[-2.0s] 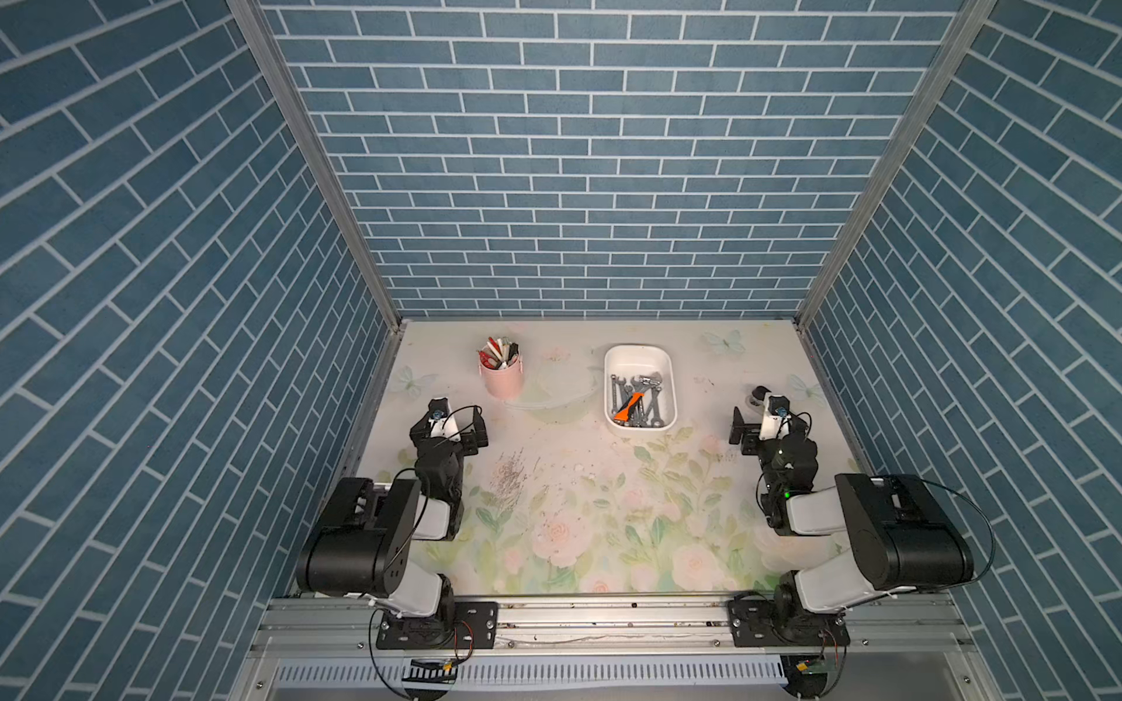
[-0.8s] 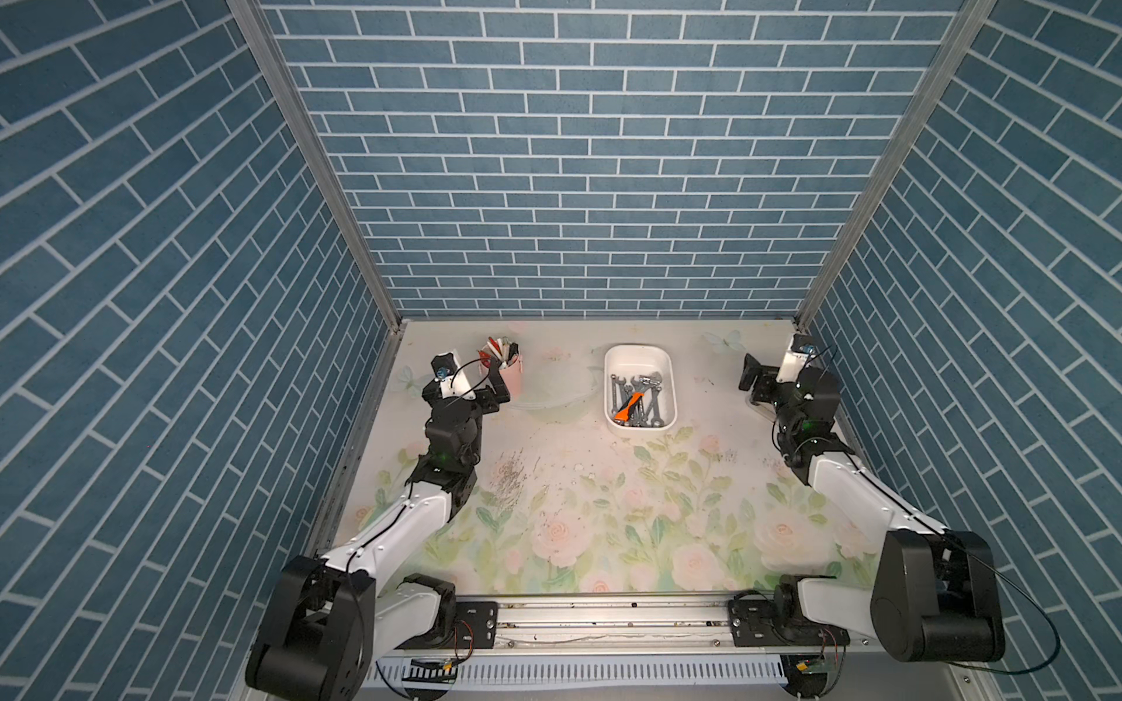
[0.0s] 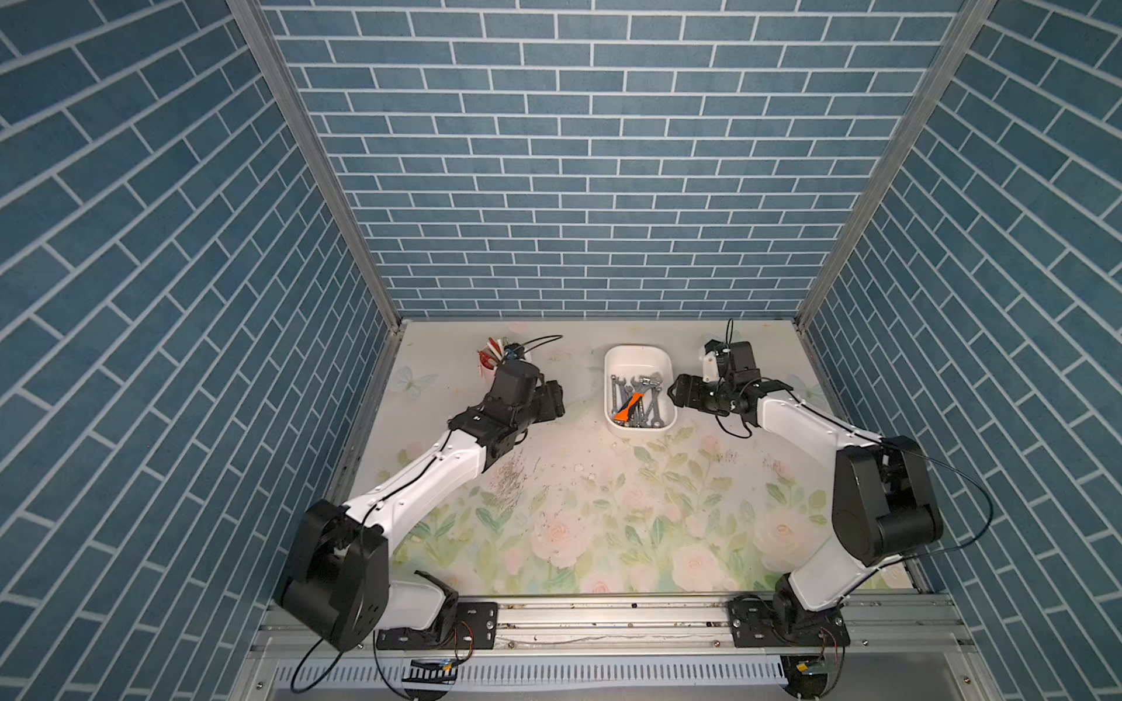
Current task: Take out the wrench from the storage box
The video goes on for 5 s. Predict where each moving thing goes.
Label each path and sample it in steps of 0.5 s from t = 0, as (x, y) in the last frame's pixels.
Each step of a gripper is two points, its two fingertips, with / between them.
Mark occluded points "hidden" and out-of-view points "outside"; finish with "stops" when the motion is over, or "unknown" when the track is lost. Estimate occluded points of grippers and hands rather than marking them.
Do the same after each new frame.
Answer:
white storage box: (640, 387) (640, 387) (639, 390) (635, 409) (628, 430) (626, 428) (626, 428) (613, 442) (602, 453) stops
orange-handled adjustable wrench: (633, 401) (633, 401) (632, 404) (628, 423) (616, 444) (615, 447) (615, 447) (601, 462) (588, 471) stops
medium steel wrench: (654, 403) (654, 403) (653, 406) (649, 426) (640, 446) (640, 447) (640, 447) (628, 460) (619, 469) stops
slim steel wrench: (638, 403) (638, 403) (638, 406) (633, 426) (625, 447) (622, 449) (622, 449) (608, 462) (595, 474) stops
large steel wrench: (642, 401) (642, 401) (641, 404) (637, 425) (628, 445) (628, 445) (628, 445) (615, 460) (604, 471) stops
robot's left gripper: (530, 395)/(560, 390) (572, 394)/(592, 392) (581, 393)/(594, 392) (609, 400)/(623, 401) (611, 430)/(626, 433) (612, 438)/(630, 444) (612, 438)/(625, 443) (601, 451)/(611, 456) (587, 462)/(602, 469) stops
robot's right gripper: (670, 391)/(698, 398) (666, 381)/(685, 385) (666, 390)/(670, 391) (661, 409)/(664, 410) (648, 433)/(659, 435) (674, 420)/(687, 424) (686, 425)/(701, 430) stops

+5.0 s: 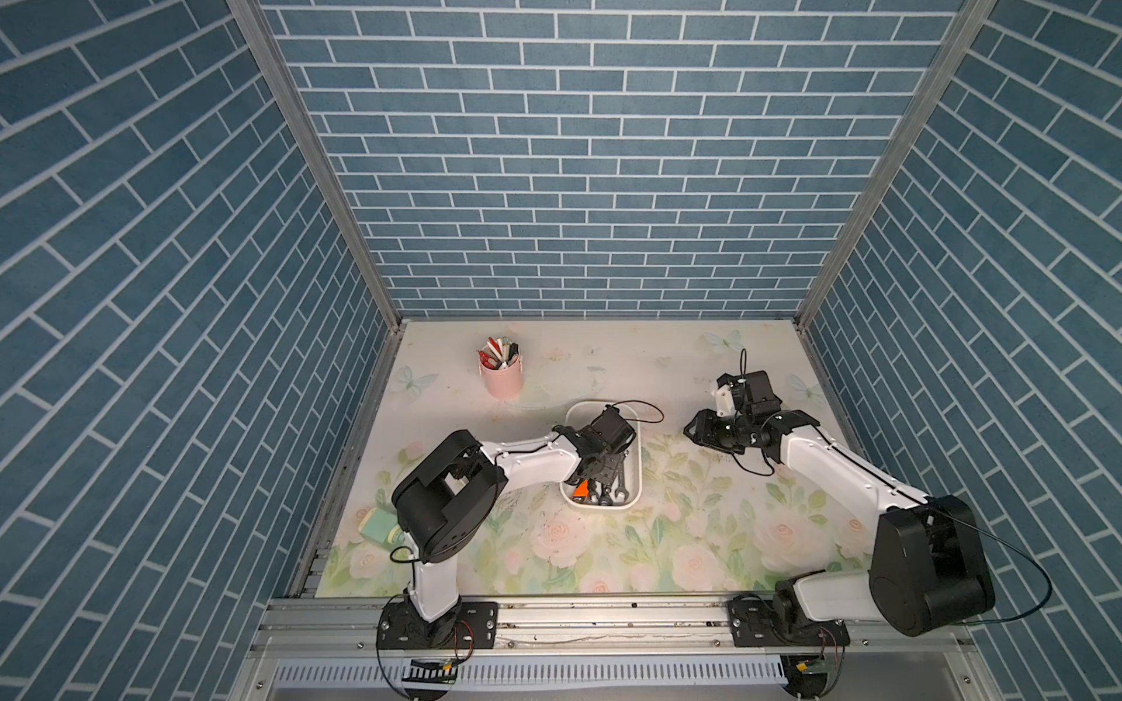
orange-handled adjustable wrench: (587, 471) (577, 450) (541, 453) (528, 463) stops
robot's left gripper: (593, 459)/(603, 463) (593, 427)/(603, 431) (531, 430)/(541, 430) (526, 454)/(536, 454) (524, 456)/(541, 455) (534, 450)/(557, 450) (549, 464)/(572, 465) (540, 453)/(564, 453) stops
robot's right gripper: (684, 431)/(699, 436) (680, 423)/(695, 427) (654, 413)/(671, 415) (625, 431)/(642, 431) (613, 434)/(631, 434) (605, 437)/(623, 436) (604, 445)/(623, 444) (612, 455)/(631, 455) (616, 464)/(633, 464) stops

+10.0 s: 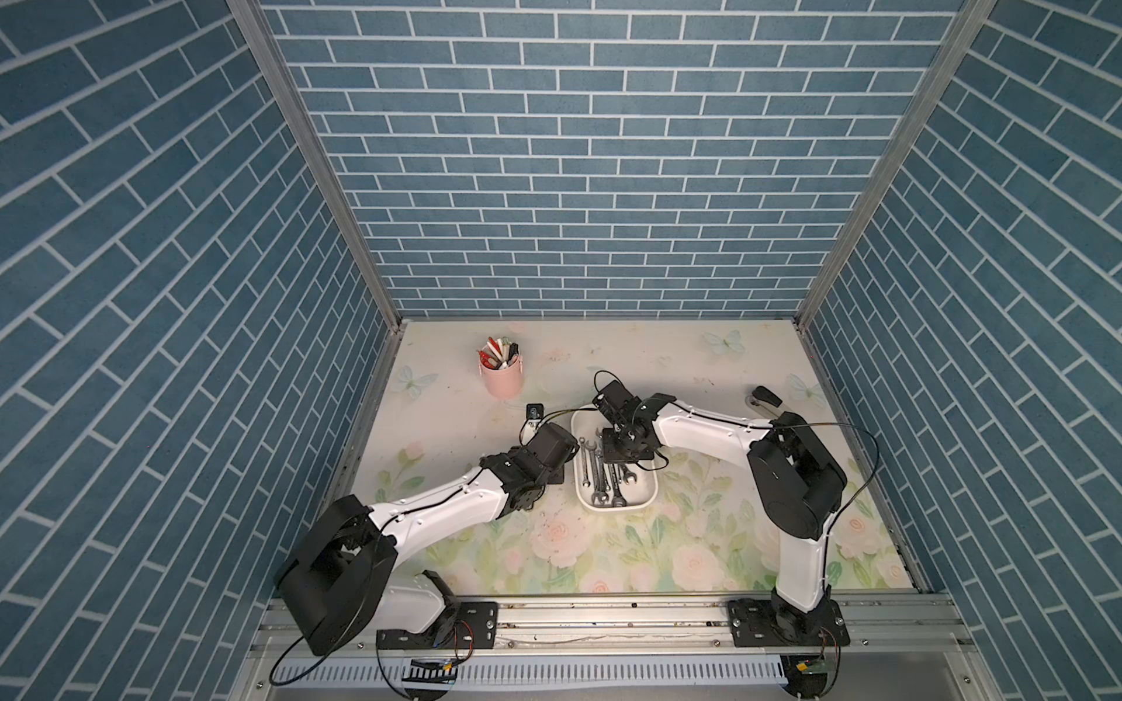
medium steel wrench: (622, 456) (619, 456) (617, 456) (617, 456) (616, 454) (615, 450) (643, 422) (691, 443) (677, 459) stops
robot's left gripper: (531, 454)/(556, 455) (530, 456)/(554, 456) (530, 457)/(554, 457) (529, 458)/(554, 459) (529, 458)/(554, 459) (529, 459)/(554, 459) (527, 460)/(552, 460) (527, 460)/(552, 461) (527, 460)/(552, 461) (527, 461)/(552, 461) (587, 440)/(614, 443)
robot's right gripper: (617, 456)/(617, 456) (622, 443)/(622, 443) (621, 437)/(628, 437) (611, 454)/(626, 452) (610, 452)/(613, 451) (612, 448)/(612, 448) (640, 419)/(641, 419) (688, 438)/(688, 438) (675, 458)/(676, 458) (677, 456)/(686, 458) (682, 443)/(698, 445)

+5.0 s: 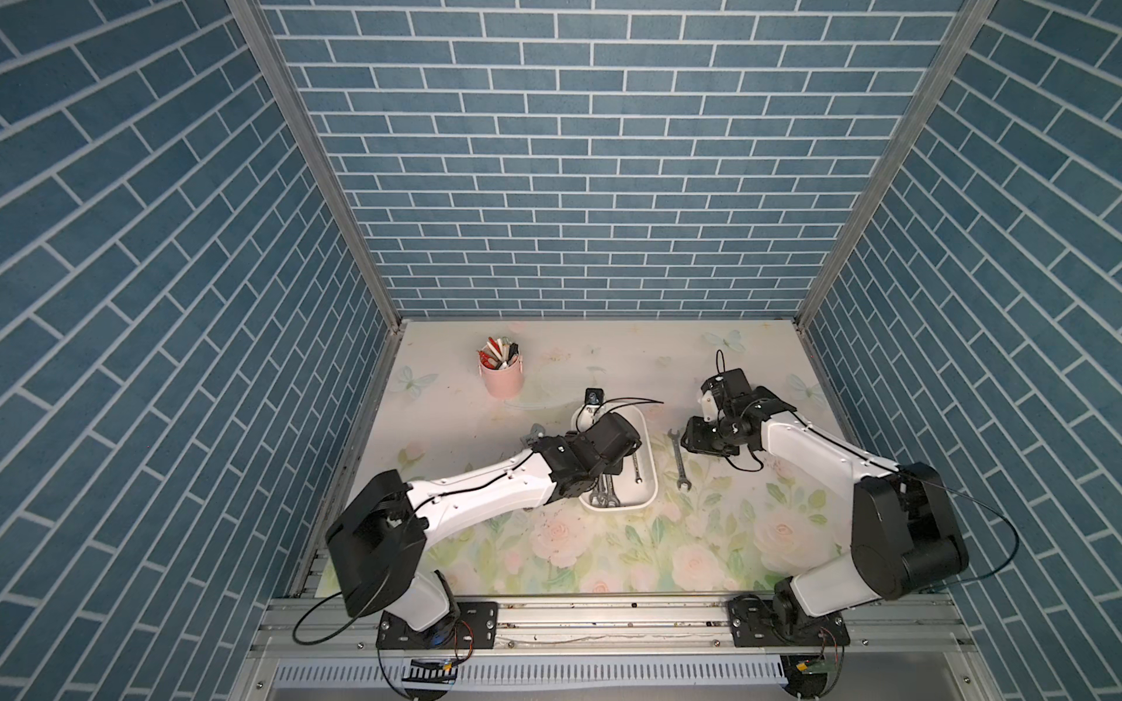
slim steel wrench: (601, 478) (601, 478) (601, 478) (601, 477) (599, 474) (592, 458) (569, 439) (544, 465) (547, 474) stops
robot's left gripper: (587, 440)/(614, 443) (599, 456)/(618, 458) (596, 462)/(611, 463) (602, 462)/(606, 463) (601, 463)/(605, 463) (603, 443)/(607, 443) (561, 415)/(565, 415) (543, 452)/(547, 452) (547, 461)/(551, 460) (534, 447)/(552, 446) (511, 423)/(531, 420)
robot's right gripper: (682, 443)/(698, 445) (687, 440)/(705, 443) (687, 442)/(705, 445) (687, 443)/(705, 446) (686, 443)/(705, 446) (687, 443)/(705, 447) (687, 443)/(705, 446) (687, 441)/(705, 444) (675, 428)/(694, 431) (638, 427)/(658, 428) (600, 452)/(620, 450)

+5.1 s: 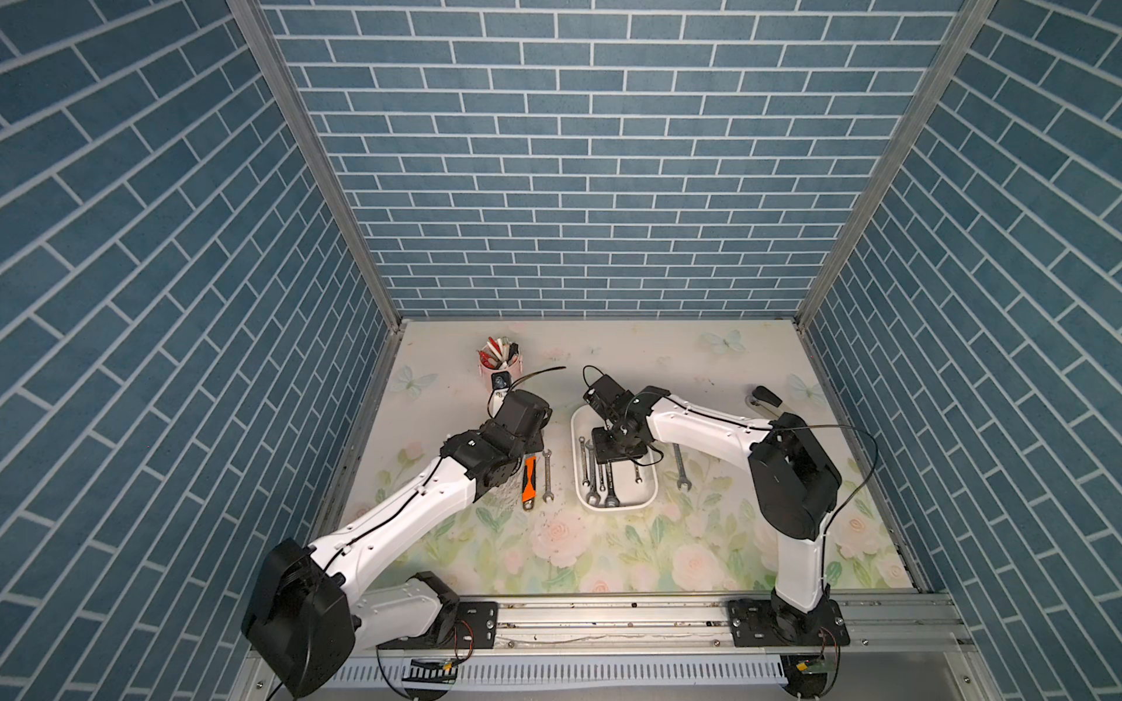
large steel wrench: (608, 473) (608, 473) (608, 473) (608, 473) (612, 473) (615, 471) (625, 463) (649, 447) (681, 441) (700, 459) (698, 466)
robot's right gripper: (598, 456)/(618, 453) (602, 459)/(622, 456) (602, 463)/(621, 460) (604, 463)/(614, 462) (606, 462)/(612, 461) (609, 460)/(614, 459) (620, 447)/(626, 446) (643, 427)/(649, 427) (681, 428)/(687, 428) (697, 444)/(703, 444) (691, 450)/(698, 450)

